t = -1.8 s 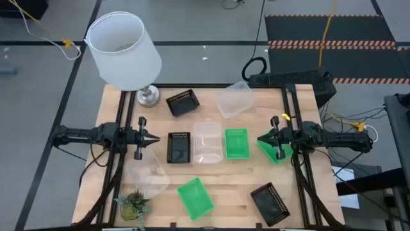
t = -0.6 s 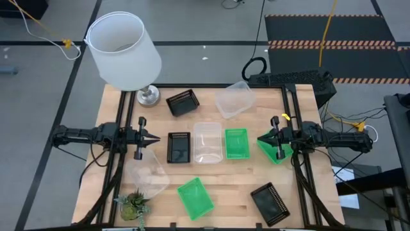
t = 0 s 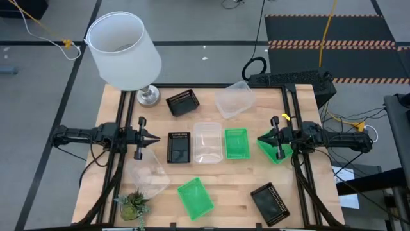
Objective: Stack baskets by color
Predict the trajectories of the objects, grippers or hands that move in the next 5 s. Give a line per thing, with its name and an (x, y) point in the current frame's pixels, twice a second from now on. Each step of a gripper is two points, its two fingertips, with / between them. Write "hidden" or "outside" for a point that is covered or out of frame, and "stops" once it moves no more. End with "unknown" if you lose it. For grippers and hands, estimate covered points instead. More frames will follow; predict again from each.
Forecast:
robot's left gripper: (160, 139)/(160, 141) (160, 139)/(160, 141) (160, 139)/(160, 141) (160, 139)/(160, 141) (160, 139)/(160, 141) (160, 139)/(160, 140) (157, 136)/(157, 136) (144, 123)/(144, 124) (158, 124)/(157, 125) (164, 127)/(164, 128) (165, 122)/(164, 123)
robot's right gripper: (258, 139)/(258, 139) (258, 139)/(258, 139) (258, 139)/(258, 139) (258, 139)/(258, 139) (258, 139)/(258, 139) (258, 139)/(258, 139) (258, 139)/(258, 139) (258, 139)/(258, 139) (258, 136)/(258, 136) (261, 126)/(261, 126) (250, 119)/(250, 119)

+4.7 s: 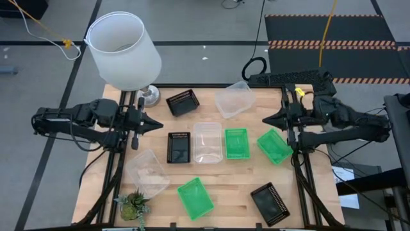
robot's left gripper: (165, 125)/(164, 126) (164, 125)/(164, 126) (169, 134)/(169, 135) (178, 139)/(177, 141) (179, 128)/(179, 129) (178, 120)/(178, 123) (173, 115)/(171, 120) (172, 115)/(170, 119) (174, 110)/(171, 115) (173, 110)/(171, 114) (174, 109)/(173, 111)
robot's right gripper: (260, 122)/(260, 122) (245, 121)/(245, 121) (237, 125)/(237, 125) (232, 129)/(232, 129) (231, 131)/(231, 131) (234, 134)/(234, 134) (237, 136)/(237, 136) stops

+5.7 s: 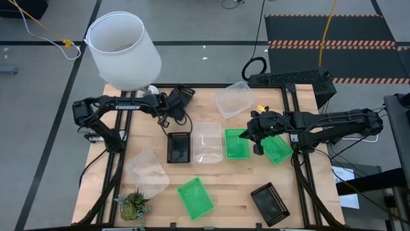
black plastic basket: (179, 99) (176, 108) (176, 123) (181, 142) (183, 146) (180, 145) (177, 142) (175, 142) stops
robot's left gripper: (175, 109)/(174, 109) (174, 111)/(174, 111) (171, 127)/(171, 127) (175, 150)/(175, 151) (179, 155)/(179, 155) (179, 151)/(179, 151) (172, 148)/(172, 148) (170, 146)/(170, 146) (171, 148)/(171, 148) (175, 152)/(175, 155) (182, 150)/(183, 153)

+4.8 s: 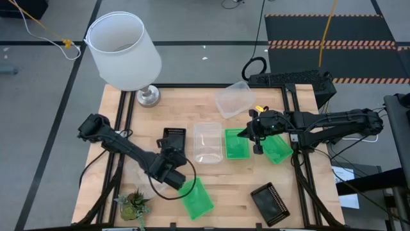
green plastic basket: (275, 146) (275, 146) (275, 146) (275, 146) (275, 146) (276, 146) (279, 145) (273, 146) (259, 140) (245, 133) (242, 135)
robot's left gripper: (176, 151)/(177, 155) (186, 142)/(187, 145) (183, 142)/(184, 147) (186, 144)/(187, 148) stops
robot's right gripper: (237, 136)/(237, 136) (241, 145)/(241, 145) (263, 164)/(263, 162) (277, 165)/(276, 160) (282, 162)/(280, 155) (281, 162)/(281, 160) (277, 160)/(277, 160) (272, 156)/(272, 156) (257, 154)/(257, 154) (242, 147)/(242, 147) (236, 147)/(236, 147)

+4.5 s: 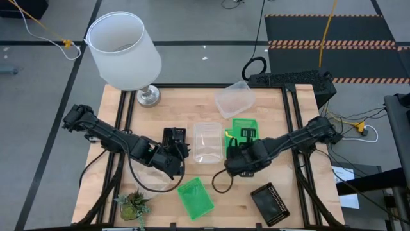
green plastic basket: (245, 133) (242, 135) (239, 136) (238, 138) stops
robot's right gripper: (242, 147)/(242, 147) (236, 147)/(236, 147) (235, 149)/(235, 149) (236, 150)/(236, 150) (237, 153)/(237, 151) (237, 153)/(238, 147) (229, 129)/(231, 122) (224, 111)/(225, 104) (223, 105)/(224, 99) (225, 115)/(225, 109) (226, 113)/(226, 109)

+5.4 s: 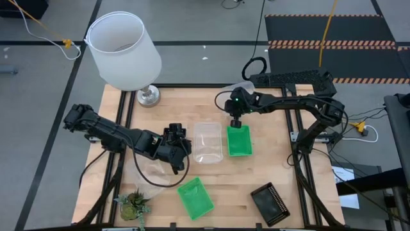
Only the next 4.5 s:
clear plastic container: (239, 98) (236, 101) (233, 114) (232, 118) (231, 120) (228, 122) (223, 124) (215, 128) (211, 132) (210, 135)
robot's left gripper: (191, 141)/(191, 145) (197, 140)/(197, 144) (209, 148)/(209, 152) (221, 142)/(220, 152) (218, 138)/(216, 144) (214, 142)/(214, 143) (212, 145)/(211, 146) (206, 152)/(206, 152) (203, 158)/(203, 159) (204, 158)/(204, 158)
robot's right gripper: (226, 111)/(226, 111) (226, 121)/(226, 121) (230, 142)/(230, 142) (231, 145)/(231, 145) (233, 147)/(233, 147) (233, 148)/(233, 148) (232, 153)/(229, 147) (244, 151)/(243, 141) (251, 145)/(252, 135) (251, 145)/(252, 135)

